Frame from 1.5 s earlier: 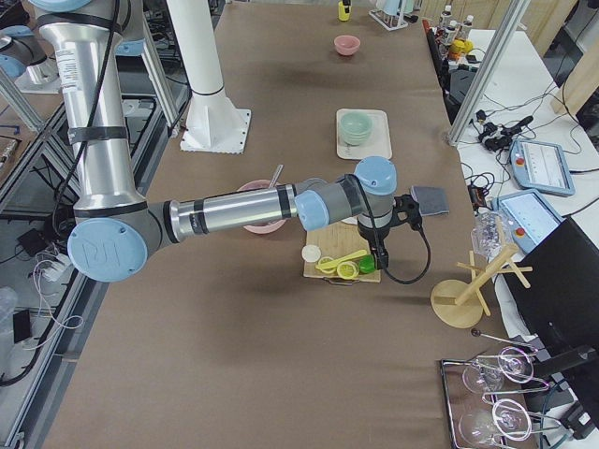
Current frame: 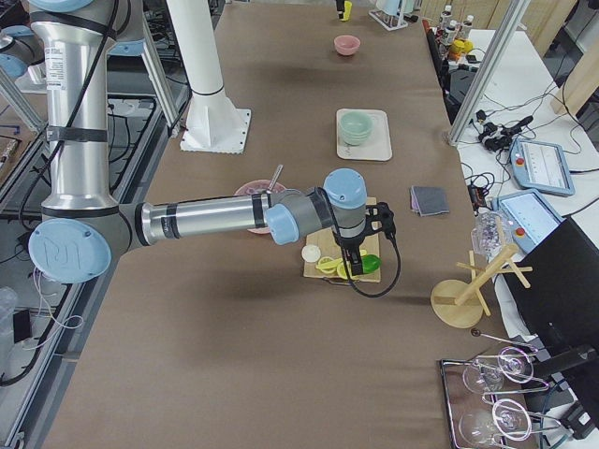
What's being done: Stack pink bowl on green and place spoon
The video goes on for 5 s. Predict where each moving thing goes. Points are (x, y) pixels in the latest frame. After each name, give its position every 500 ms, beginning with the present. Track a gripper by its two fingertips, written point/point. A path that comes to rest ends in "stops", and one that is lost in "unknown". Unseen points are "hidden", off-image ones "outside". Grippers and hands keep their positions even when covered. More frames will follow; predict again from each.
small pink bowl: (347, 45) (347, 45) (347, 45) (347, 45) (347, 45) (354, 46) (361, 47) (362, 64) (360, 89) (359, 98) (357, 106)
robot's left gripper: (343, 6)/(341, 13) (346, 6)/(344, 13) (342, 8)/(341, 15) (339, 17)/(338, 25) (342, 27)/(341, 34) (343, 32)/(343, 36) (356, 34)/(356, 35) (365, 46)/(365, 46) (357, 77)/(357, 77) (352, 97)/(352, 98) (353, 100)/(353, 100)
robot's right gripper: (347, 241)/(355, 271) (347, 240)/(355, 269) (348, 237)/(356, 266) (347, 232)/(354, 259) (346, 229)/(352, 256) (347, 226)/(353, 253) (354, 218)/(359, 244) (351, 212)/(355, 236) (353, 208)/(354, 230) stops

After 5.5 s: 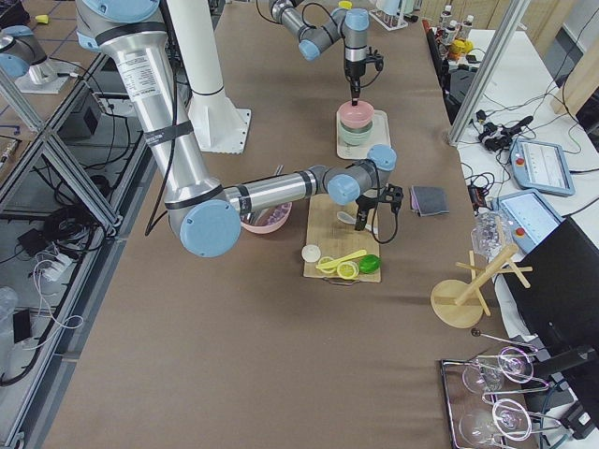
white spoon: (356, 222) (356, 220) (356, 218) (356, 217) (356, 218) (356, 219) (357, 213) (358, 206) (357, 148) (354, 115) (357, 119)
robot's left gripper: (354, 102)/(354, 102) (354, 100)/(355, 103) (355, 90)/(357, 100) (358, 86)/(360, 96) (359, 85)/(361, 95) (358, 85)/(361, 94) (356, 83)/(358, 92) (356, 77)/(358, 86) (354, 50)/(354, 58) (357, 32)/(355, 40) (358, 29)/(356, 37)
robot's right gripper: (360, 212)/(357, 229) (360, 219)/(358, 232) (363, 208)/(363, 212) (364, 208)/(364, 208) (366, 210)/(364, 222) (362, 214)/(360, 227) (360, 220)/(359, 224) (365, 200)/(364, 204) (365, 145)/(363, 149) (358, 117)/(356, 120) (361, 117)/(360, 120)

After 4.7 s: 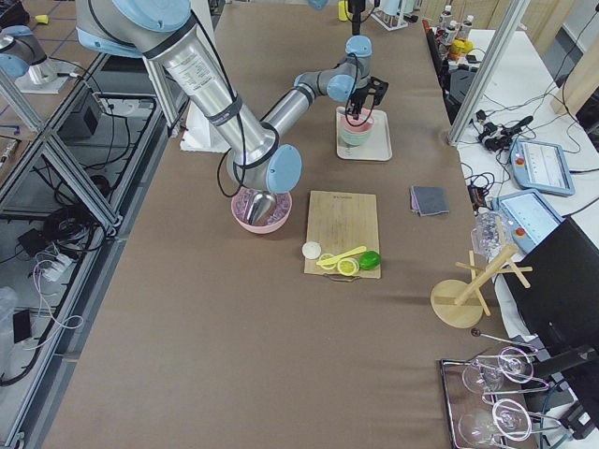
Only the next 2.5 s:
white spoon: (354, 115) (359, 121) (363, 127) stops
robot's left gripper: (357, 31)/(356, 39) (358, 29)/(356, 37) (362, 23)/(360, 31) outside/(364, 6) outside outside
robot's right gripper: (358, 116)/(356, 119) (363, 116)/(361, 119) (380, 110)/(373, 124) (404, 154)/(398, 178) (386, 235)/(388, 264) (373, 268)/(380, 300)

